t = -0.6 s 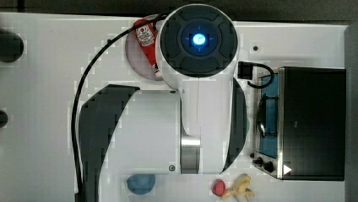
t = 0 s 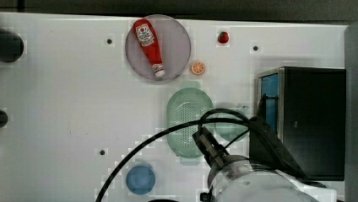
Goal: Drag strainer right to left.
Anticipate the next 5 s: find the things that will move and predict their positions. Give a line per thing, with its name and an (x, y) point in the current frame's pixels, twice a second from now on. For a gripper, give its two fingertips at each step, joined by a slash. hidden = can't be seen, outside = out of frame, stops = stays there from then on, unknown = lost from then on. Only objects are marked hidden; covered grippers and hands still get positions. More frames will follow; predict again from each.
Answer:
green oval strainer: (190, 123) (190, 123) (190, 123) (189, 122) (187, 122) (184, 121) (164, 122) (145, 122) (129, 119) (110, 115) (88, 116)
robot gripper: (241, 181)/(263, 176) (217, 159)/(241, 156) (194, 136)/(218, 135) (179, 123)/(200, 123) (173, 122)/(187, 122) (166, 121)/(174, 121) (146, 121)/(154, 121) (126, 121)/(134, 121) (110, 117)/(118, 118) (93, 112)/(100, 113) (70, 115)/(78, 116)

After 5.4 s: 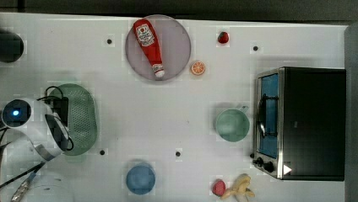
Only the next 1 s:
robot gripper: (54, 119)/(62, 120) (51, 111)/(65, 110) (48, 102)/(68, 100)

